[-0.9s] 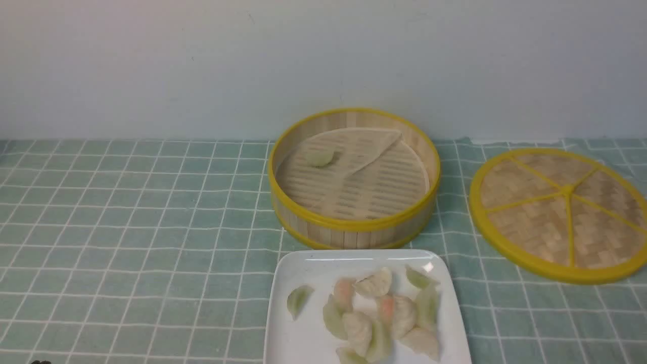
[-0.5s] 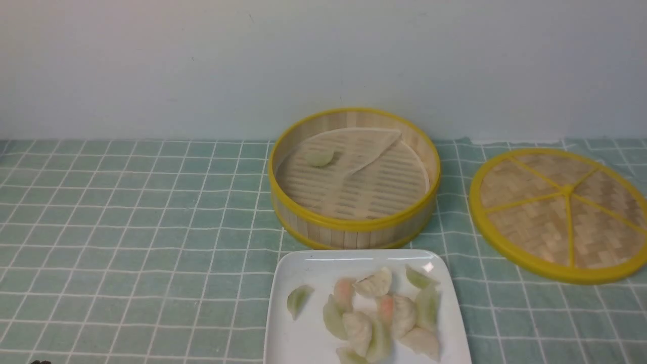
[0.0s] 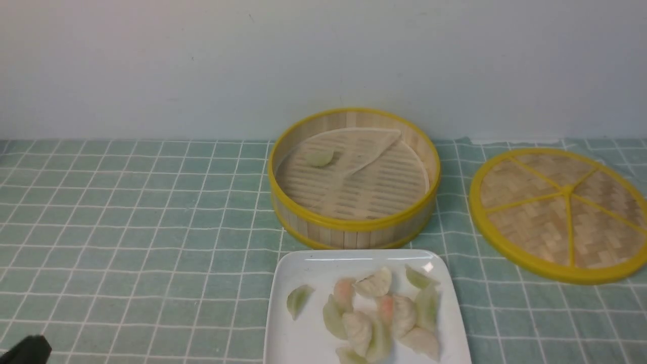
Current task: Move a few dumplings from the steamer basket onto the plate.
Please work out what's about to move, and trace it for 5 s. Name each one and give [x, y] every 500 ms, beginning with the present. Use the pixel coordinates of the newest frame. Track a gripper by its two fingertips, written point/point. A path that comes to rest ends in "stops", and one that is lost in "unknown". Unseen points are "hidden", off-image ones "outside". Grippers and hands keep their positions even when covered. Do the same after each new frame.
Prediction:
pale green dumpling: [319, 158] [319, 158] [319, 158] [319, 158] [319, 158] hidden hidden hidden [316, 332] [313, 338] [313, 338]
robot's left gripper: [48, 349]/[48, 349] outside [156, 142]/[156, 142] [279, 91]/[279, 91] [323, 131]/[334, 139] [313, 153]/[333, 170] [304, 133]/[318, 143] [300, 115]/[320, 123] [311, 335]/[328, 350] [309, 321]/[345, 344] [328, 217]/[328, 217]

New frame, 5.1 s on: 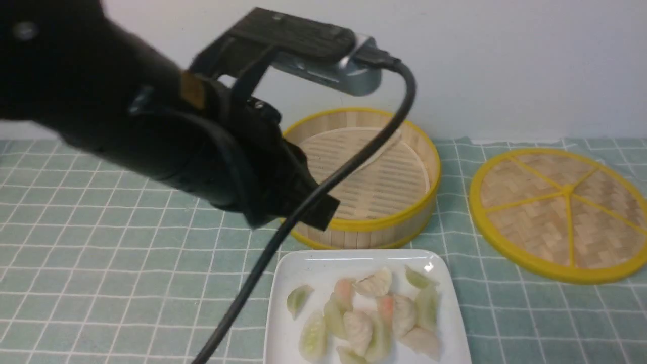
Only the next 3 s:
robot's left gripper: [313, 202]/[313, 202] [244, 252]/[244, 252] [185, 247]/[185, 247] [83, 339]/[83, 339] outside stops

